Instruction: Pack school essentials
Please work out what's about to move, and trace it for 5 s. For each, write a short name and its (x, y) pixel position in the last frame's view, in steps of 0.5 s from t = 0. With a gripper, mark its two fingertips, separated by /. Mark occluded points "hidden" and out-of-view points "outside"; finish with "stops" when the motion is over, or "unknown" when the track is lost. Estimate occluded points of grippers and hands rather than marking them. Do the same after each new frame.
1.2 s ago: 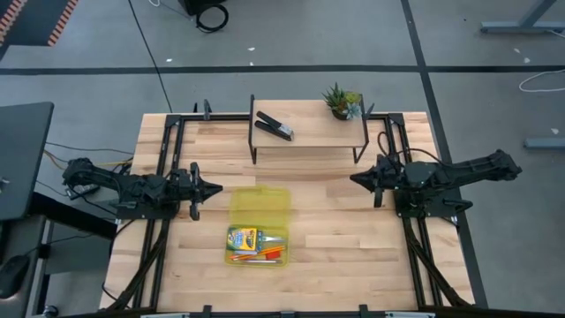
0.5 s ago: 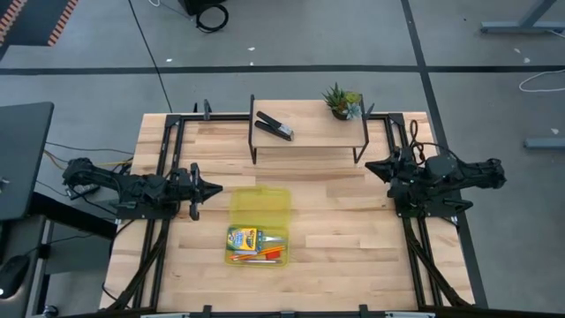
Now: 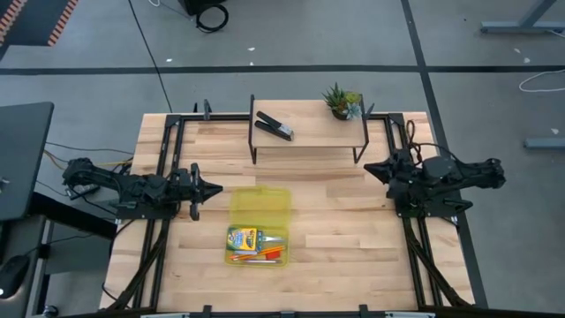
robot's left gripper: (222, 187)/(222, 189) (222, 187)/(222, 189) (222, 187)/(222, 189) (222, 187)/(222, 189) (220, 170)/(220, 172) (222, 179)/(223, 181) stops
robot's right gripper: (364, 166)/(364, 165) (354, 176)/(354, 176) (354, 171)/(355, 170) (354, 171)/(355, 170) (356, 164)/(356, 163) (352, 179)/(352, 178) stops

